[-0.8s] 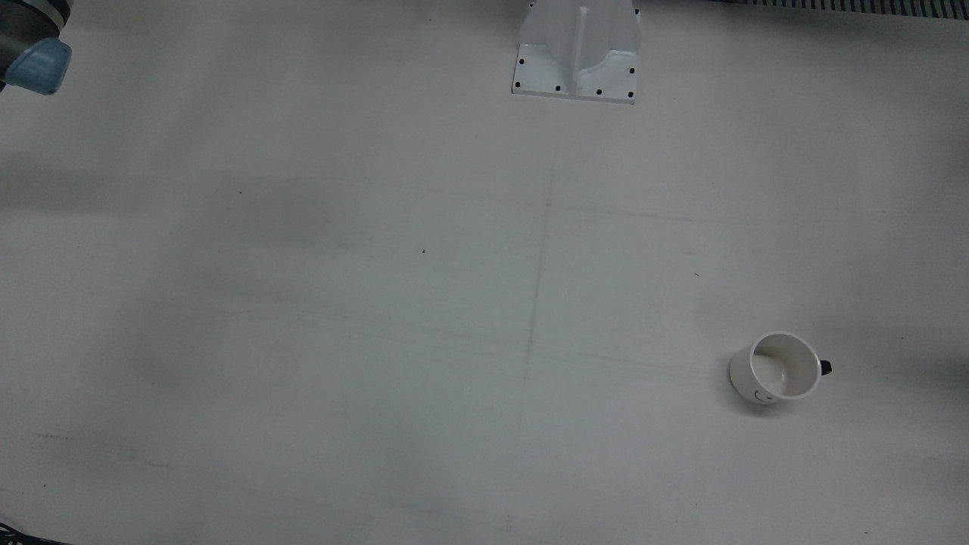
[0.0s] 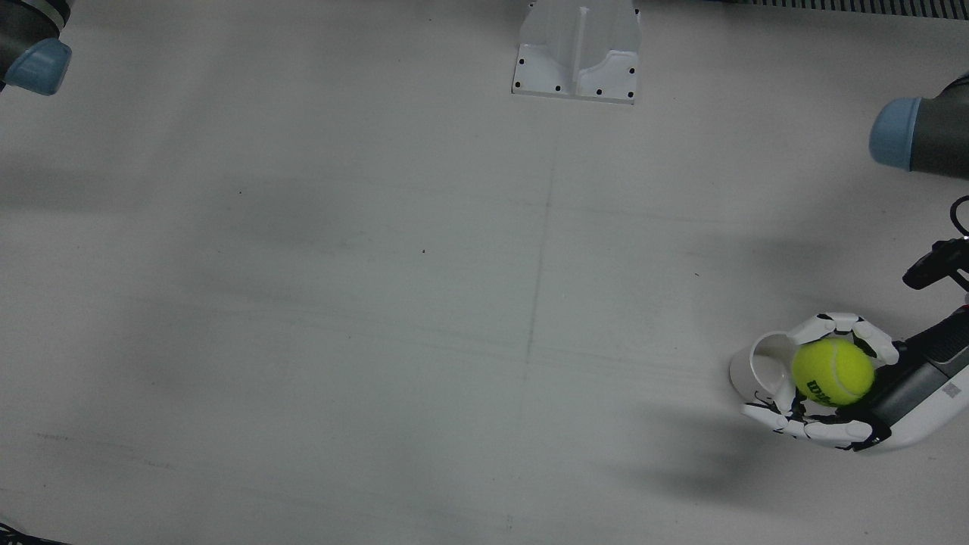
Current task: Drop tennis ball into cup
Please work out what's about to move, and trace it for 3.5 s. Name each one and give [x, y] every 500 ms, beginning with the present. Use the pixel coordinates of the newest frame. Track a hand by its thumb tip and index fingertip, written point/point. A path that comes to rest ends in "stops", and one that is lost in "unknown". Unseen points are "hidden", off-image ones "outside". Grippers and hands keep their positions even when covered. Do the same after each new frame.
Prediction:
yellow tennis ball: [833, 371] [830, 363] [828, 355] [827, 350] [827, 351] [806, 360] [784, 369] [772, 374]
five-fingered robot hand: [792, 336]/[746, 409] [791, 319]/[753, 422] [791, 301]/[759, 436] [789, 291]/[766, 447] [793, 297]/[782, 457] [838, 302]/[835, 490] [882, 306]/[888, 524] [907, 309]/[918, 542]

